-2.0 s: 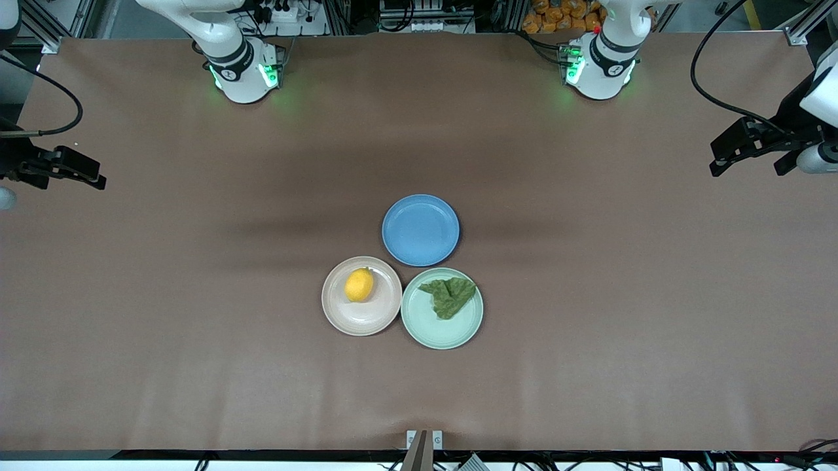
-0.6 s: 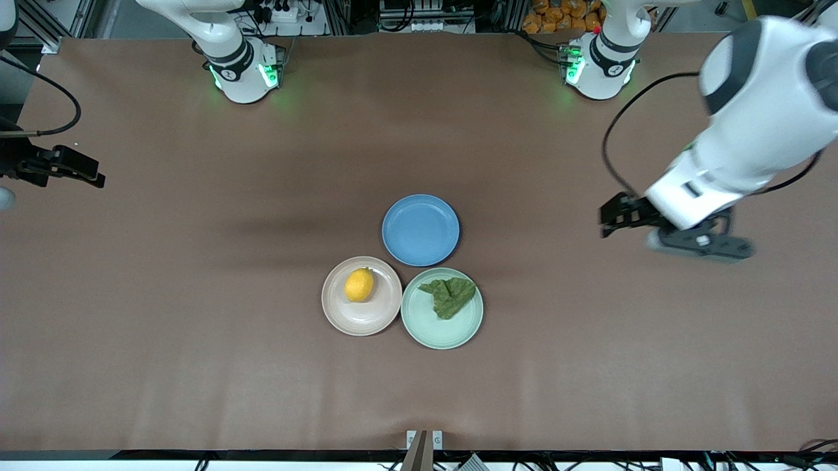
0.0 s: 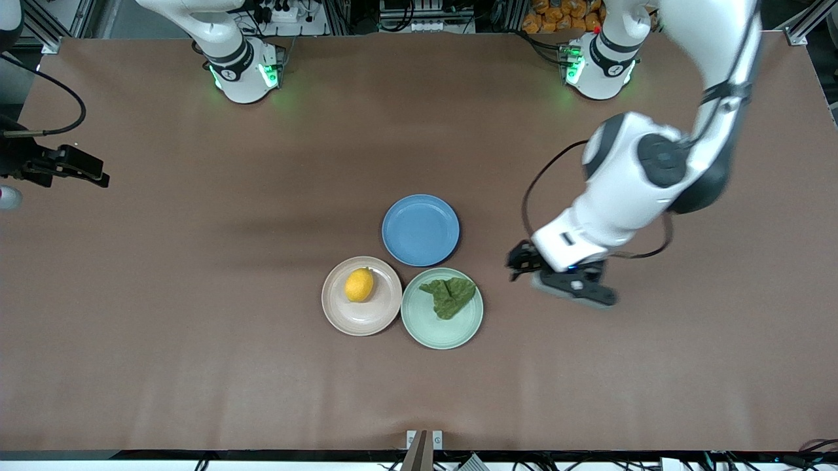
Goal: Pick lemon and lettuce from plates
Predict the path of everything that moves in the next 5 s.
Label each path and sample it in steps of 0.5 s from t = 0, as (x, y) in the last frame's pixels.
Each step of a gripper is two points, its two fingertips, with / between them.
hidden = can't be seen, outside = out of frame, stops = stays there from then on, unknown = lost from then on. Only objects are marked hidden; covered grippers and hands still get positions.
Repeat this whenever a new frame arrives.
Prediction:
green lettuce leaf: (448, 296) (448, 296) (448, 296) (448, 296) (449, 298) (452, 300) (473, 304) (533, 309) (611, 312) (611, 308) (614, 305)
robot's left gripper: (513, 279)/(557, 293) (456, 287)/(493, 305) (438, 283)/(469, 300) (443, 290)/(468, 303) (448, 296)/(467, 306) (457, 303)/(457, 304) (472, 310)/(473, 310) (553, 315)/(554, 315) (622, 317)/(623, 318) (623, 312)/(625, 312) (624, 318)/(647, 325)
robot's right gripper: (54, 182)/(106, 182) (63, 183)/(115, 183) (157, 210)/(202, 217) (224, 228)/(262, 240) (287, 247)/(321, 264) (327, 260)/(357, 277) (335, 267)/(364, 284) (343, 268)/(372, 283) (345, 276)/(373, 291) (349, 277)/(376, 292) (352, 281)/(372, 291)

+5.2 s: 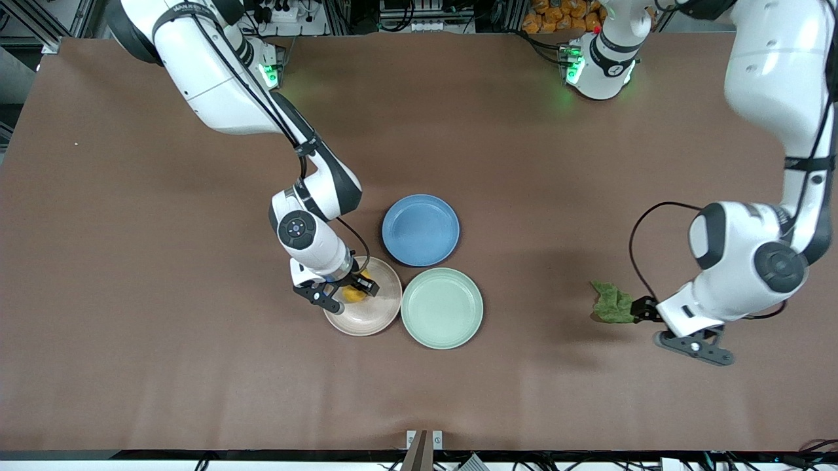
yellow lemon: (354, 287) (328, 290) (291, 288) (246, 280) (200, 273) (187, 271) (192, 271) stops
robot's left gripper: (637, 321)/(675, 334) (673, 311)/(723, 325) (710, 260)/(767, 267) (732, 208)/(791, 210) (722, 183)/(781, 184) (712, 182)/(768, 183) (716, 182)/(772, 182) (722, 181)/(780, 182) (725, 180)/(784, 181) stops
robot's right gripper: (351, 282)/(371, 292) (333, 286)/(355, 296) (270, 285)/(295, 292) (211, 283)/(238, 284) (176, 274)/(203, 273) (184, 269)/(208, 269) (189, 269)/(213, 269) (179, 270)/(212, 269) (168, 270)/(203, 269) (139, 255)/(180, 254) (97, 217)/(145, 215)

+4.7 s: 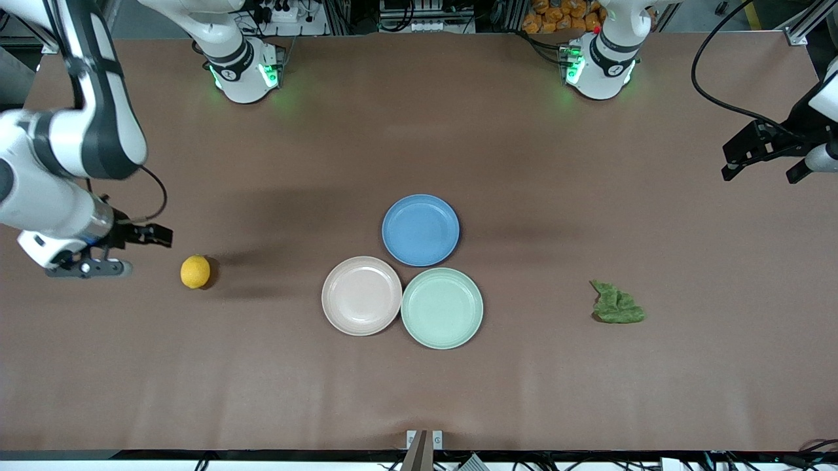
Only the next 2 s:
robot's left gripper: (726, 177)/(786, 179) (725, 176)/(784, 177) (720, 170)/(778, 171) (713, 161)/(770, 163) (714, 160)/(771, 163)
robot's right gripper: (124, 244)/(167, 242) (77, 207)/(128, 206) (41, 195)/(94, 196) (26, 182)/(80, 184) (20, 173)/(75, 174)

